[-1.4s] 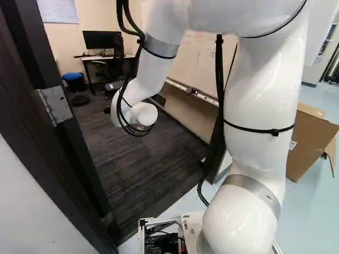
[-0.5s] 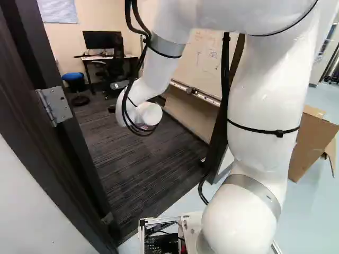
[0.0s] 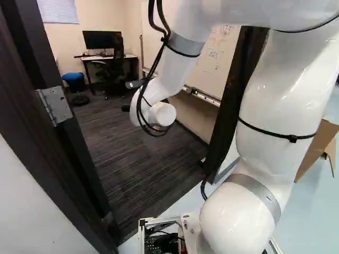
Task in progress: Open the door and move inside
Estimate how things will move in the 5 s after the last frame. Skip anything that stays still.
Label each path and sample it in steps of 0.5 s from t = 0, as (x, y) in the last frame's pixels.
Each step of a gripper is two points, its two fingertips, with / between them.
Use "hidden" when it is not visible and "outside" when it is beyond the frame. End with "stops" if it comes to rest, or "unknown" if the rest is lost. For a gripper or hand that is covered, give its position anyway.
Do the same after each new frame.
robot's right gripper: (126, 105)/(147, 100) (145, 106)/(166, 102) (163, 110)/(185, 107) (172, 113)/(195, 112) (175, 115)/(198, 114) stops

